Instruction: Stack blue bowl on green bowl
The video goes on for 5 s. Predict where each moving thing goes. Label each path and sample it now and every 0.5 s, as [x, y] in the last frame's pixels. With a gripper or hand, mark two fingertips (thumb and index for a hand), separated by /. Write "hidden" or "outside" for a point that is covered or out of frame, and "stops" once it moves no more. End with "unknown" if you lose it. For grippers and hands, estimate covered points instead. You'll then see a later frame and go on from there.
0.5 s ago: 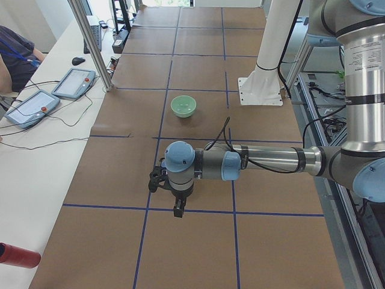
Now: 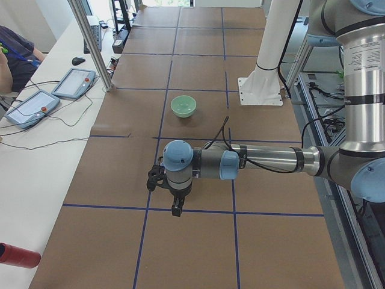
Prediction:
blue bowl: [173, 174] [173, 174] [173, 174] [173, 174] [173, 174] [174, 158] [174, 132] [174, 107] [178, 97] [182, 100] [183, 103]
green-handled reacher tool: [2, 49] [3, 50] [4, 51] [5, 51] hidden hidden hidden [6, 57] [7, 58] [10, 59] [13, 59]
robot gripper: [176, 216]/[177, 213] [174, 209]/[175, 206] [172, 203]/[173, 200] [171, 197]/[172, 194] [173, 193]/[173, 189] [175, 173]/[175, 169] [177, 144]/[177, 141] [180, 115]/[179, 113] [184, 105]/[183, 103] [189, 107]/[187, 105] [190, 110]/[188, 108]
human hand on the left: [3, 48]/[5, 53] [5, 49]/[8, 54] [7, 50]/[10, 54] [8, 51]/[11, 55] outside outside outside [12, 57]/[17, 60] [14, 57]/[18, 61] [20, 58]/[25, 62] [27, 59]/[32, 63]

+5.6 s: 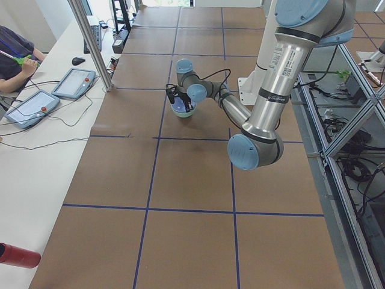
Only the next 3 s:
robot gripper: [191, 111]/[188, 109] [183, 128]/[182, 126] [175, 145]/[175, 143] [170, 167]/[171, 163] [173, 199]/[173, 195] [175, 228]/[176, 225] [174, 228]/[175, 225]

